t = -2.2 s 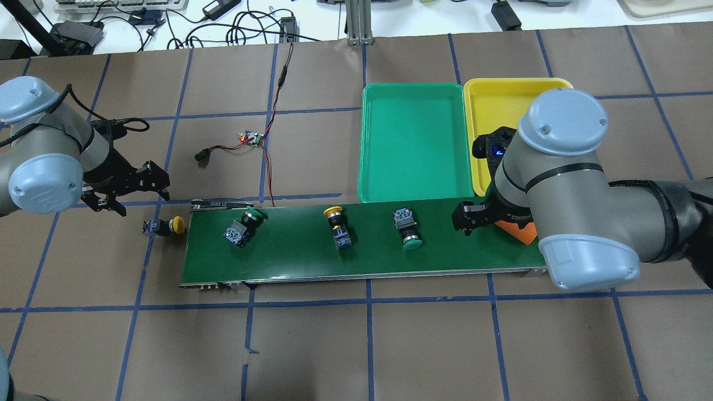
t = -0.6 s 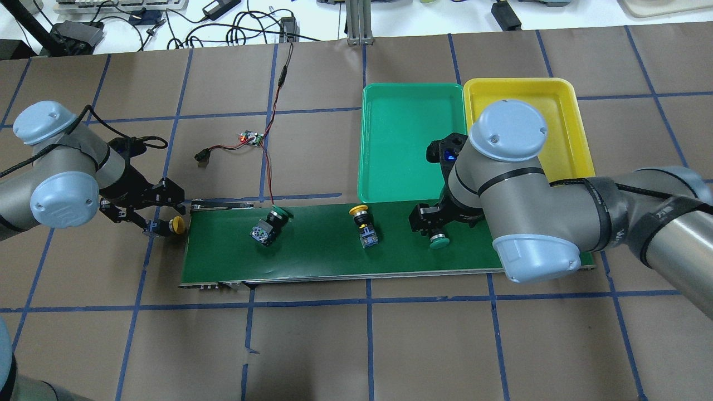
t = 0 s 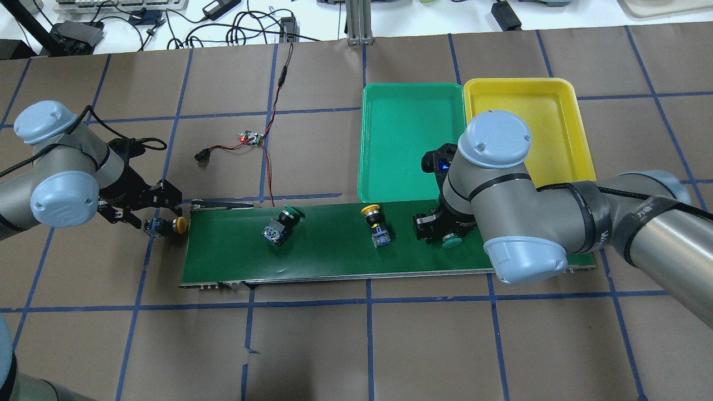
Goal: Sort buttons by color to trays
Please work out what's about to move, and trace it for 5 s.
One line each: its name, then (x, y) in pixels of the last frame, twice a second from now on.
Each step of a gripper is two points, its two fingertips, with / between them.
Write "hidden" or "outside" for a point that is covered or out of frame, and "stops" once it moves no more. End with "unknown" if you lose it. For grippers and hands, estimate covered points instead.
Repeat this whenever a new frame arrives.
green push button with wide cap: (447, 227) (453, 227) (455, 220) (444, 179) (434, 155) (427, 155) stops
yellow push button: (375, 225) (384, 225) (392, 224) (400, 224) (407, 223) (416, 223) (424, 223) (433, 223) (441, 223) (448, 223) (456, 215)
green push button with black body: (283, 226) (291, 225) (298, 225) (306, 225) (312, 224) (321, 224) (329, 223) (336, 223) (344, 223) (351, 222) (358, 222)
yellow push button: (166, 226) (165, 226) (165, 226) (165, 226) (165, 226) (160, 208) (184, 203) (216, 213) (228, 219) (233, 223) (239, 223)
plain orange cylinder: hidden hidden hidden (584, 222) (603, 226) (642, 280) (644, 298) stops
robot's left gripper: (142, 225)/(179, 214) (137, 222)/(175, 212) (141, 224)/(178, 214) (144, 226)/(181, 217) (148, 228)/(181, 220) (139, 212)/(171, 201) (167, 201)/(197, 180) (207, 226)/(231, 199) (214, 230)/(235, 200) (205, 221)/(230, 185) (166, 172)/(203, 141)
robot's right gripper: (427, 237)/(461, 231) (438, 243)/(462, 238) (446, 235)/(464, 231) (435, 184)/(452, 180) (422, 155)/(442, 151) (418, 154)/(457, 146) (441, 158)/(485, 151) (441, 205)/(485, 199) (432, 229)/(473, 222) (435, 235)/(470, 229) (450, 226)/(465, 224)

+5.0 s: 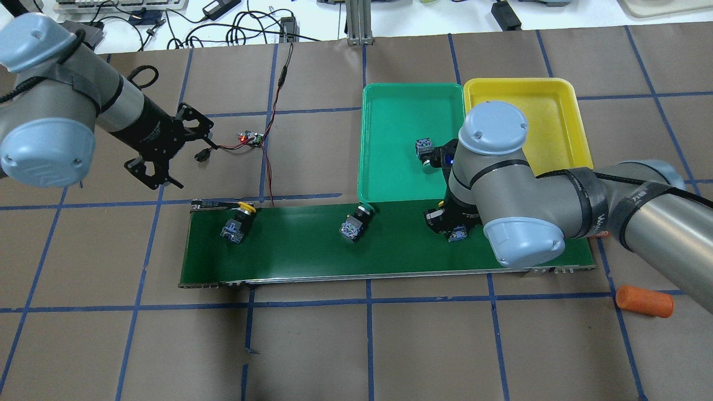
yellow push button: (453, 221) (482, 164) (520, 139) (544, 150) (548, 162) hidden hidden hidden hidden hidden hidden
green push button with black body: (358, 222) (366, 222) (373, 221) (381, 221) (389, 220) (397, 219) (406, 219) (414, 218) (422, 218) (431, 217) (439, 217)
yellow push button: (238, 223) (248, 223) (254, 222) (261, 222) (269, 221) (278, 221) (286, 220) (294, 219) (301, 219) (311, 218) (319, 218)
robot's left gripper: (172, 176)/(207, 144) (141, 134)/(191, 118) (167, 108)/(221, 98) (179, 126)/(232, 117) (178, 138)/(232, 130) (177, 139)/(231, 131) (175, 139)/(229, 131) (175, 143)/(229, 135) stops
robot's right gripper: (449, 229)/(464, 227) (472, 177)/(488, 175) (518, 146)/(532, 143) (542, 162)/(558, 158) (530, 164)/(567, 155) (512, 207)/(553, 193) (510, 237)/(552, 223) (498, 230)/(540, 218) (499, 209)/(541, 198) (499, 204)/(544, 198) (479, 206)/(524, 201)

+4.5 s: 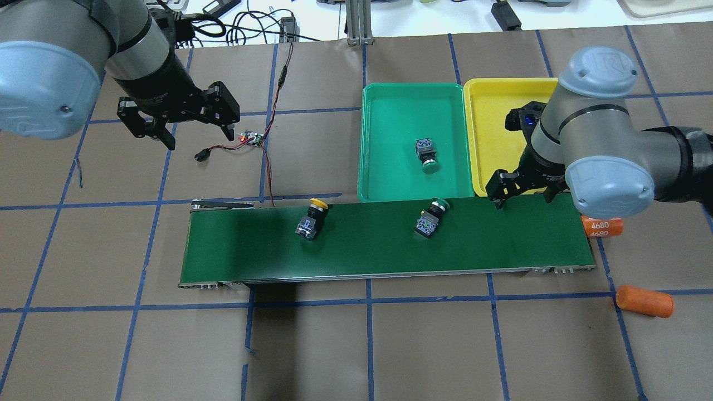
green push button with black body: (432, 217) (440, 217) (448, 217) (456, 216) (465, 215) (474, 214) (477, 203) (459, 158) (455, 152) stops
yellow push button: (312, 218) (319, 218) (328, 218) (337, 217) (346, 217) (354, 216) (363, 216) (372, 216) (380, 216) (387, 215) (396, 215)
robot's right gripper: (499, 204)/(544, 198) (476, 206)/(521, 202) (459, 210)/(505, 209) (458, 210)/(503, 210) (456, 209)/(501, 209) (458, 213)/(498, 212) (468, 210)/(488, 209) (453, 163)/(471, 162) (435, 133)/(455, 132) (432, 135)/(472, 133) (451, 163)/(497, 160)

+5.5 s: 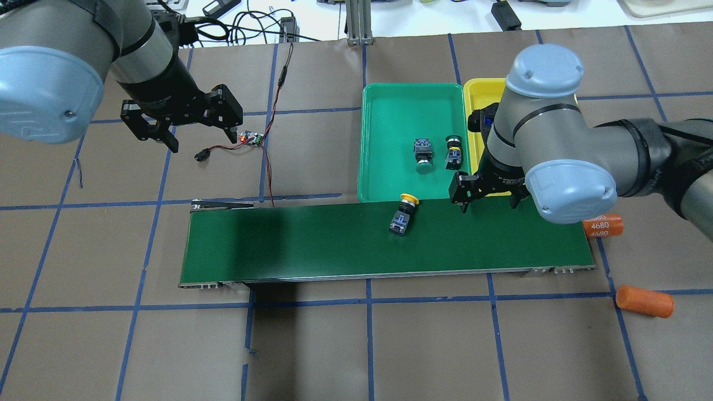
yellow push button: (403, 214) (412, 214) (419, 213) (428, 213) (434, 213) (444, 212) (451, 212) (459, 212) (469, 211) (476, 184) (497, 171)
robot's right gripper: (464, 205)/(510, 202) (472, 215)/(517, 214) (473, 218)/(517, 217) (473, 220)/(517, 219) (469, 215)/(515, 215) (458, 213)/(503, 214) (448, 213)/(493, 214) (446, 214)/(490, 215) (455, 215)/(483, 216) (466, 189)/(481, 189) (497, 146)/(511, 147)

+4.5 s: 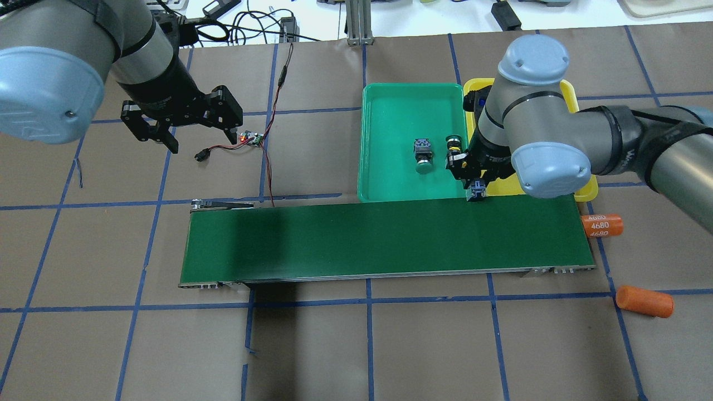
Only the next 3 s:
yellow push button: (477, 182) (499, 170) (520, 160) (531, 168) stops
robot's right gripper: (467, 185)/(482, 185) (499, 145)/(514, 146) (501, 140)/(528, 140) (496, 115)/(544, 114) (477, 107)/(536, 103) (462, 128)/(523, 125) (466, 137)/(526, 134)

